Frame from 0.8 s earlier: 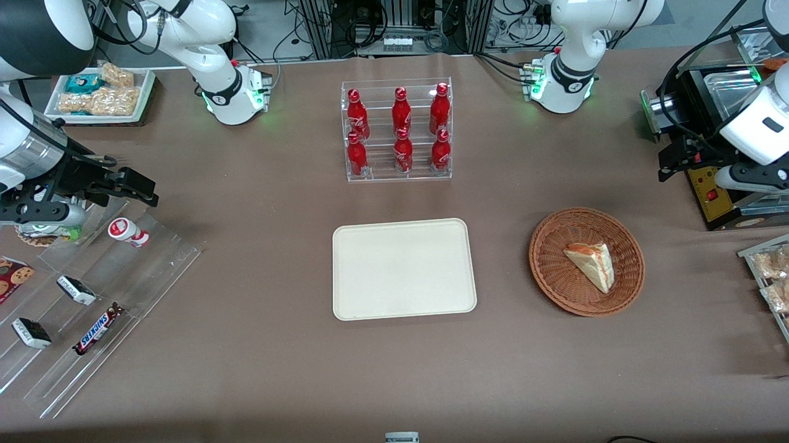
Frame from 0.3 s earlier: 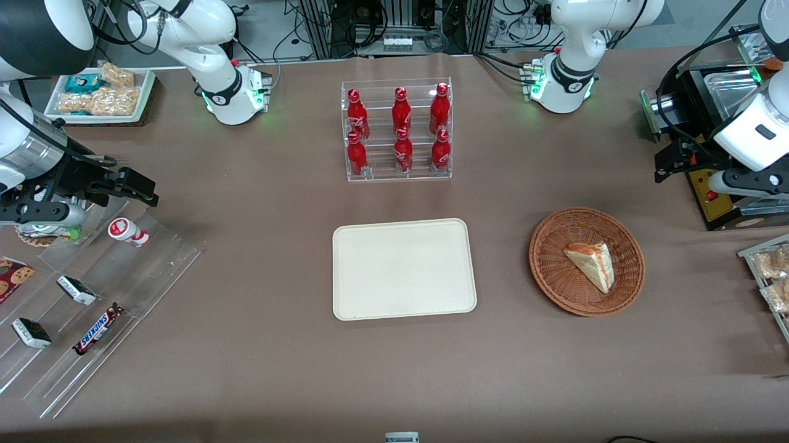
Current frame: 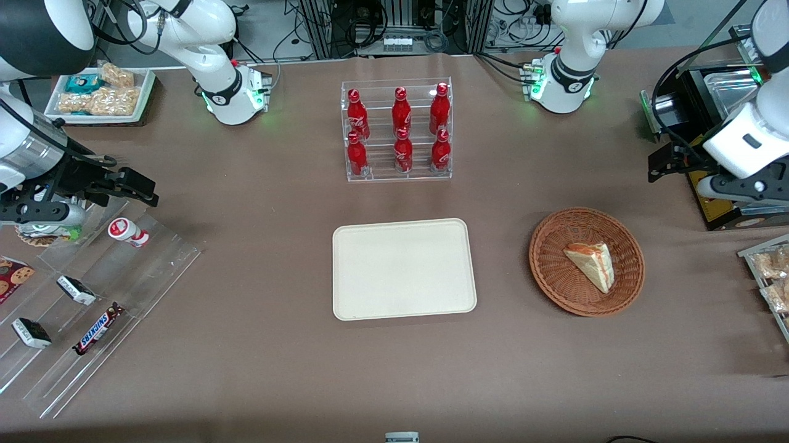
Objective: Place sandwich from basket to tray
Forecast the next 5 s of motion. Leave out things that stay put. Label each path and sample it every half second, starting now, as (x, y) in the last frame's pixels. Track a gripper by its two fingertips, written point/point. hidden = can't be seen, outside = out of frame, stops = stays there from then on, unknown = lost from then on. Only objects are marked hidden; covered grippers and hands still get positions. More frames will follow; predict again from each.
triangular sandwich: (593, 265) (593, 265) (593, 265) (590, 265) (585, 265) (508, 273) (441, 271) (404, 270) stops
gripper: (651, 178)/(702, 184) (617, 221)/(657, 221) (600, 255)/(626, 236) (589, 270)/(604, 248) (584, 259)/(589, 253) (505, 264)/(510, 261) (417, 258)/(423, 256) (402, 259)/(408, 258) (392, 256)/(422, 250) (467, 246)/(507, 230) (574, 233)/(619, 226)

